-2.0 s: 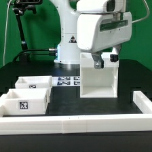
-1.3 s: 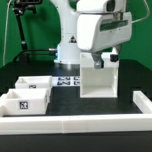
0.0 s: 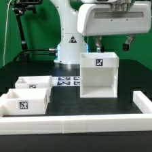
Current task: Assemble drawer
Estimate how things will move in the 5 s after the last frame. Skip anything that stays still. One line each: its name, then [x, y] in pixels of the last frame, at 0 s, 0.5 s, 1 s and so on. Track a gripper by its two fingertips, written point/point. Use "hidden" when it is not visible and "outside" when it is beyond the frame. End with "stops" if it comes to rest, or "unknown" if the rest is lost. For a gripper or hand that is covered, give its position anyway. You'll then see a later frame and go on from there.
white drawer housing: [99, 75] [99, 75] [99, 75] [99, 75] [99, 75] [98, 75] [97, 76] [95, 81] [93, 81] stops
gripper: [104, 53]/[124, 51] [103, 54]/[125, 52] [103, 55]/[125, 53] [104, 61]/[126, 59] [111, 61]/[119, 60] [114, 60]/[115, 60] [114, 60]/[115, 60] [112, 64]/[113, 64] [112, 64]/[114, 64] [111, 65]/[113, 65] [111, 66]/[113, 65]

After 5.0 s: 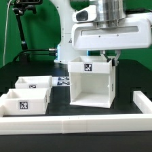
white drawer housing: [92, 81] [92, 81] [92, 81] [92, 81] [94, 83] [104, 81] [114, 81] [117, 83] [119, 88] [122, 89] [124, 91]
gripper: [111, 66]/[113, 65] [111, 66]/[113, 65] [111, 66]/[113, 65] [111, 66]/[113, 66] [110, 68]/[112, 68] [112, 69]/[113, 69] [117, 69]/[117, 70] [121, 71]/[121, 71] [123, 73]/[124, 73] [125, 75]/[126, 75] [128, 76]/[129, 76]

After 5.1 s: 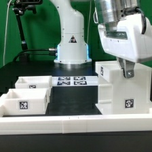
white drawer housing: [124, 91] [125, 93] [125, 93] stops
gripper: [128, 76]/[129, 76] [129, 79]/[130, 79] [130, 80]/[131, 81] [127, 78]/[136, 83] [126, 77]/[139, 83] [113, 60]/[132, 61] [104, 61]/[129, 60] [77, 63]/[105, 59] [71, 65]/[97, 60] [52, 69]/[78, 66] [45, 77]/[70, 75]

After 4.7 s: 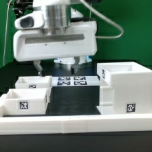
small white drawer with knob: [26, 102] [26, 102] [26, 102] [26, 102] [26, 102] [27, 102] [28, 102] [35, 97] [43, 90] [48, 92] [55, 96]
gripper: [47, 74]/[72, 72] [45, 77]/[70, 75] [36, 84]/[61, 82] [35, 95]/[58, 93] [37, 101]/[60, 100] [40, 102]/[56, 101] [47, 101]/[50, 101] [48, 101]/[50, 101] [62, 87]/[64, 87] [61, 90]/[62, 90] [61, 92]/[62, 92]

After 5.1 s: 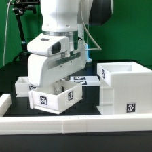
small white drawer with knob: [56, 96] [65, 97] [67, 99] [70, 100] [74, 101] [78, 103] [81, 104] [85, 107] [88, 107] [92, 108] [92, 108]
gripper: [61, 92]/[62, 92] [63, 94]/[63, 93] [61, 94]/[61, 93] [62, 97]/[62, 96] [63, 99]/[63, 98] [67, 101]/[67, 100] [70, 102]/[69, 102] [72, 105]/[72, 105] [75, 105]/[75, 104] [78, 105]/[78, 104] [79, 105]/[79, 105]

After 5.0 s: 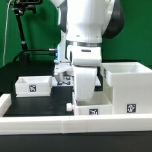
small white drawer with knob: [92, 108] [92, 108] [93, 108] [93, 108] [92, 108] [92, 108] [93, 108] [93, 108] [93, 108] [95, 108] [96, 108]
gripper: [79, 105]/[79, 105] [81, 105]/[81, 104] [84, 105]/[84, 104] [84, 105]/[84, 104] [83, 104]/[83, 104] [83, 104]/[83, 103] [83, 105]/[83, 104] [82, 105]/[81, 104] [81, 105]/[81, 104] [83, 105]/[83, 105] [83, 105]/[83, 105]

